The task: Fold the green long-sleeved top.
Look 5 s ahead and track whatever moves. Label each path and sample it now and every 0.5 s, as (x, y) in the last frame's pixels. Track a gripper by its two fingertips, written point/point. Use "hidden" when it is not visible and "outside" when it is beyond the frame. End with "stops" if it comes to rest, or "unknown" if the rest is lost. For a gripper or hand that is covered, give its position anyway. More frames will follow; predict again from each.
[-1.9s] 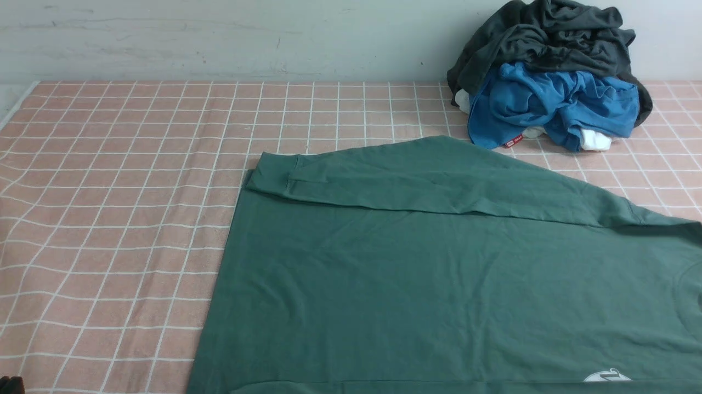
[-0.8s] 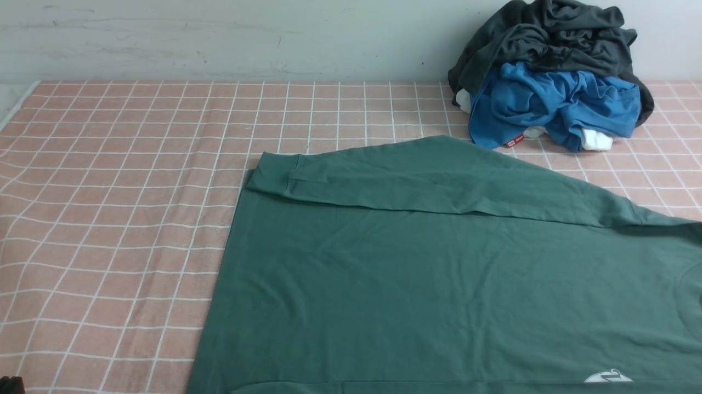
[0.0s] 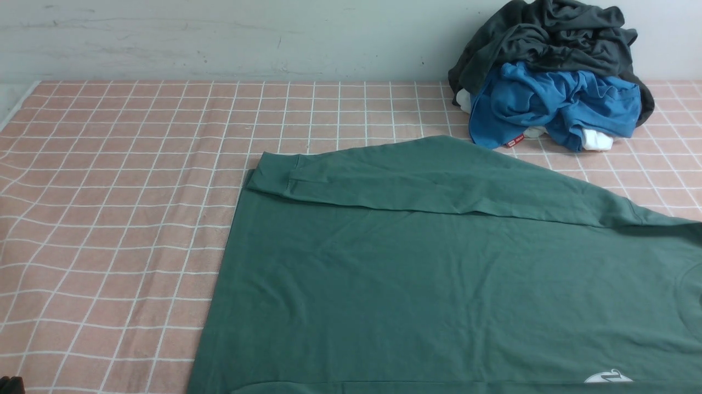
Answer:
robot's left gripper: (19, 391)/(19, 391) (50, 390)/(50, 390) (76, 372)/(76, 372) (78, 310)/(78, 310) (153, 372)/(157, 375) (223, 389)/outside outside (259, 300)/(261, 302) (298, 198)/(299, 200) (274, 207)/(289, 222) (244, 170)/(266, 177)
robot's right gripper: outside outside outside outside (652, 372)/(652, 372) outside (666, 384)/(666, 384) (657, 357)/(657, 357) (697, 315)/(697, 315) (700, 308)/(700, 308) (652, 272)/(652, 272)

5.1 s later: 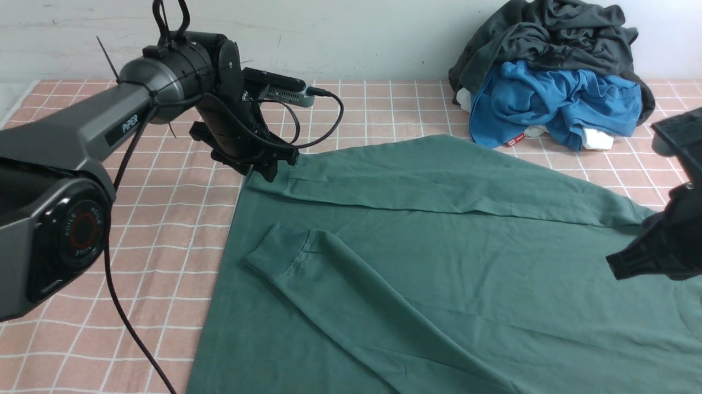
green long-sleeved top: (454, 282) (454, 282) (454, 282) (454, 282) (451, 277) (450, 292) (450, 297) stops
robot's left gripper: (252, 170)/(273, 176) (255, 173)/(275, 179) (256, 175)/(276, 180) (266, 182)/(266, 182) (292, 108)/(293, 108) (242, 216)/(243, 216) (202, 390)/(219, 392) outside outside outside outside
robot's right gripper: (641, 255)/(641, 255) (637, 251)/(637, 251) (637, 251)/(637, 251) (637, 250)/(637, 250) (660, 226)/(660, 226) outside (686, 239)/(686, 239) (639, 348)/(639, 348) stops

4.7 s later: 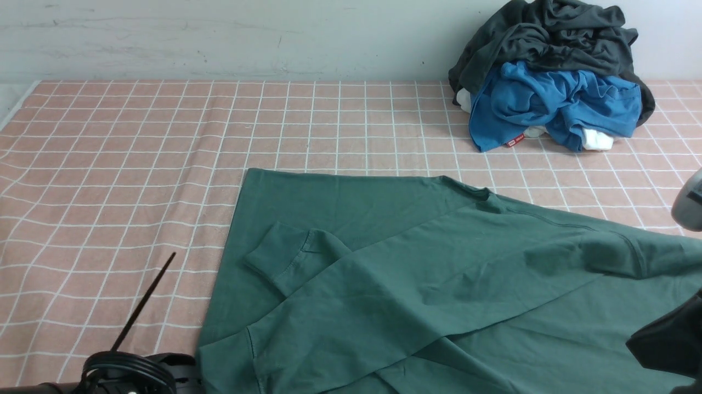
green long-sleeved top: (450, 300) (450, 300) (447, 302) (443, 305) (439, 308) (439, 308) (438, 306) (426, 277) (429, 269) (432, 261) (434, 254)
robot's left gripper: outside outside outside outside outside outside outside (190, 192)/(191, 194) (218, 166)/(220, 167) (216, 170)/(227, 180) (237, 182)/(255, 190)
robot's right gripper: (642, 349)/(642, 349) (643, 349)/(643, 349) outside outside outside outside outside (626, 239)/(627, 238) (598, 184)/(598, 183) (567, 177)/(579, 167) (501, 215)/(515, 210)

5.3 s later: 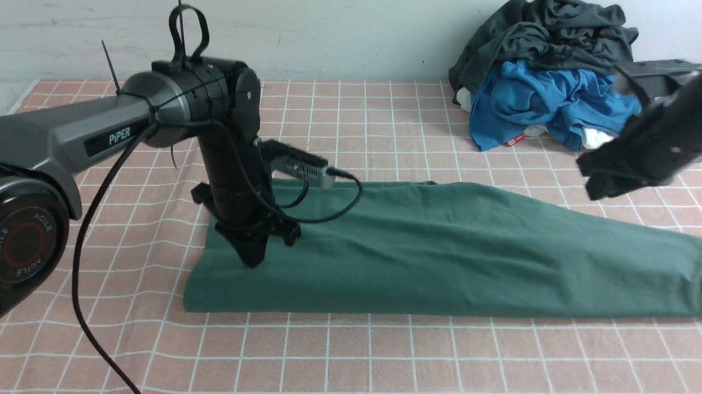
green long-sleeved top: (434, 254) (434, 255) (434, 255) (424, 252) (404, 246) (384, 243) (370, 254) stops
robot's left gripper: (255, 258)/(256, 258) (240, 291)/(240, 291) (240, 291)/(240, 291) (235, 284)/(235, 284) (151, 171)/(151, 171) (68, 111)/(68, 111) (58, 115)/(58, 115) (68, 144)/(68, 144) outside outside outside
robot's right gripper: (589, 193)/(603, 191) outside (701, 285)/outside outside (678, 106)/(682, 105) (332, 158)/(335, 156) (247, 216)/(270, 206) (299, 271)/(327, 251) (280, 212)/(309, 187) (399, 113)/(440, 81) (636, 182)/(682, 132)

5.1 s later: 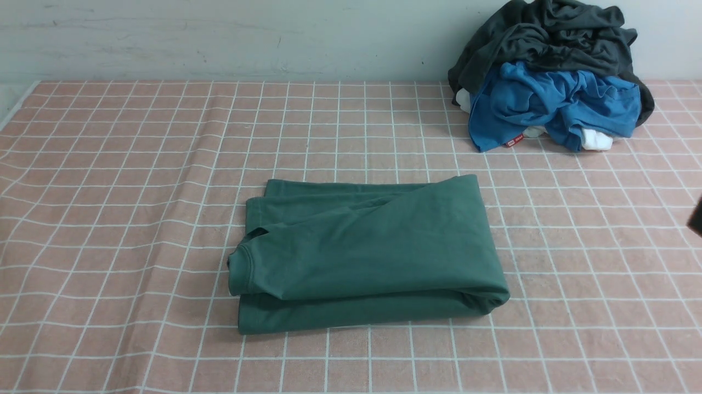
robot's left gripper: outside outside outside outside outside outside outside (5, 376)/(5, 376) (12, 391)/(12, 391) stops
robot's right gripper: (698, 196)/outside (691, 242)/(697, 234) outside outside outside stops

